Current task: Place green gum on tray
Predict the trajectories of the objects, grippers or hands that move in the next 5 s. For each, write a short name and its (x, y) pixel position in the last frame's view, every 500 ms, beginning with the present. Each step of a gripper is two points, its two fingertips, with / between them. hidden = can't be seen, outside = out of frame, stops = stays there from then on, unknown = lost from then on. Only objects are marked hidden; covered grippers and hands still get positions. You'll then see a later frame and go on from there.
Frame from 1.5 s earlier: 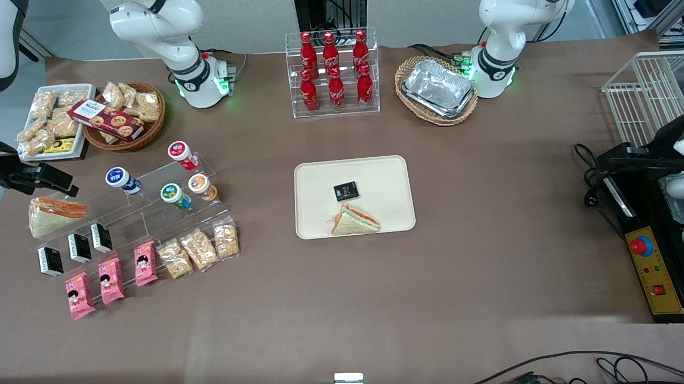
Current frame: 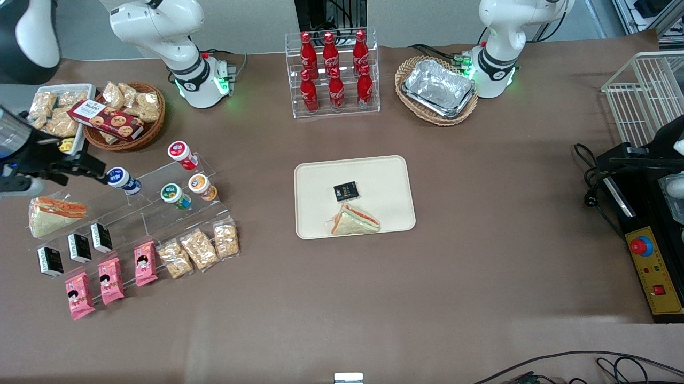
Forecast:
green-lidded gum bottle: (175, 196) (175, 196) (175, 196) (175, 196) (175, 196) (175, 196) (175, 196) (166, 195) (184, 185) (228, 169) (270, 159)
gripper: (70, 182)/(107, 181) (94, 177)/(129, 176) (119, 190)/(151, 190) (138, 196)/(168, 195) (147, 200)/(176, 200) (156, 200)/(184, 199) (163, 201)/(181, 200) (159, 201)/(177, 200) (105, 173)/(127, 171) (164, 144)/(187, 145) (264, 156)/(284, 159)

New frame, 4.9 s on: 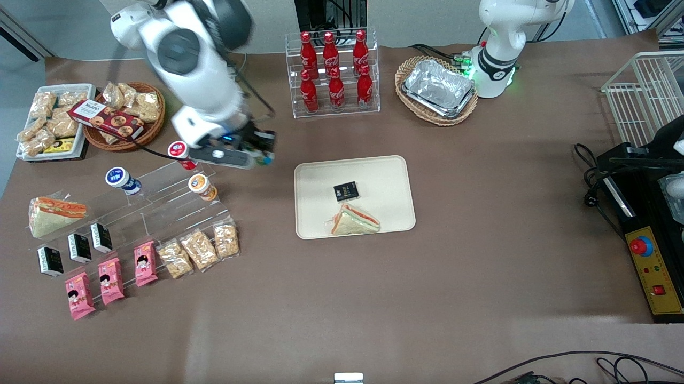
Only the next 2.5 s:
green-lidded gum bottle: (261, 157) (298, 165) (307, 173) stops
gripper: (245, 150)/(266, 153) (287, 164)/(305, 166) (297, 173)/(313, 174) (300, 179)/(316, 181) (293, 180)/(319, 183) (225, 177)/(258, 182)

